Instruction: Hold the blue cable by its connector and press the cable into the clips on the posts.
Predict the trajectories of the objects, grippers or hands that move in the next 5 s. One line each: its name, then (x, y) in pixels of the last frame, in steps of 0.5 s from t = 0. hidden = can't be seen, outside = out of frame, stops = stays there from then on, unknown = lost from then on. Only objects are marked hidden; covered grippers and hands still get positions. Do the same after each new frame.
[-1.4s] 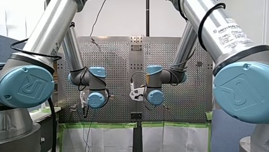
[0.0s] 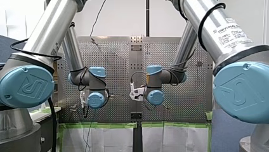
blue cable: (94, 114) (94, 114) (94, 114) (94, 114) (94, 114) (94, 114) (94, 114) (94, 114) (94, 114) (94, 117) (95, 120)
robot's left gripper: (106, 93) (106, 93) (106, 93) (106, 93) (106, 93) (106, 93) (106, 93) (106, 93) (106, 93) (106, 101) (106, 108)
robot's right gripper: (143, 90) (143, 90) (143, 90) (143, 90) (143, 90) (143, 90) (143, 90) (143, 90) (143, 90) (139, 95) (131, 111)

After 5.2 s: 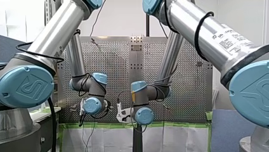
blue cable: (95, 122) (97, 116) (98, 109) (98, 102) (97, 96) (92, 93) (87, 90) (84, 87) (82, 86) (80, 85) (79, 86)
robot's left gripper: (108, 106) (109, 95) (111, 82) (108, 71) (105, 56) (99, 48) (92, 46) (91, 40) (86, 41) stops
robot's right gripper: (132, 112) (130, 97) (128, 78) (129, 59) (130, 44) (129, 46) (125, 47) (123, 37) (120, 36) (121, 41) (123, 42)

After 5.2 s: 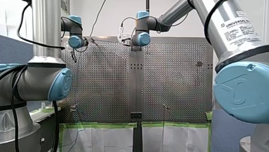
blue cable: (79, 86) (78, 85) (77, 85) (76, 85) (77, 85) (80, 85) (82, 86) (84, 86) stops
robot's left gripper: (85, 42) (85, 41) (86, 41) (87, 44) (87, 46) (85, 48) (87, 50) (86, 46) (88, 41) (91, 41) (90, 38)
robot's right gripper: (125, 42) (129, 40) (128, 42) (128, 45) stops

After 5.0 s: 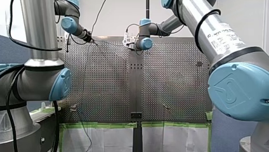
robot's left gripper: (90, 38) (91, 40) (91, 39) (89, 39) (89, 39) (93, 41) (98, 39) (106, 43) (105, 46) (100, 43) (99, 42)

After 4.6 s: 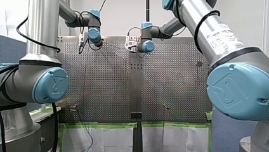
blue cable: (85, 86) (85, 86) (85, 86) (86, 85) (88, 82) (89, 80) (92, 77) (94, 75) (97, 74) (99, 75) (102, 76)
robot's left gripper: (99, 43) (100, 42) (100, 42) (102, 41) (104, 46) (110, 60) (115, 76) (118, 81) (120, 85) (124, 94) (129, 101)
robot's right gripper: (131, 49) (131, 49) (131, 49) (131, 49) (132, 55) (136, 62) (137, 68) (143, 79) (148, 96) (155, 103) (163, 119)

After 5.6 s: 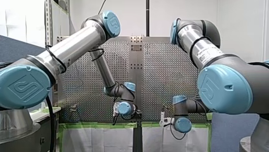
blue cable: (105, 79) (108, 79) (109, 79) (111, 80) (112, 80) stops
robot's left gripper: (135, 109) (142, 114) (146, 111) (151, 114) (156, 108) (158, 111) (160, 109) (162, 109) (162, 109) (160, 109) (160, 109)
robot's right gripper: (173, 124) (180, 118) (181, 111) (185, 109) (190, 108) (192, 106) (193, 106) stops

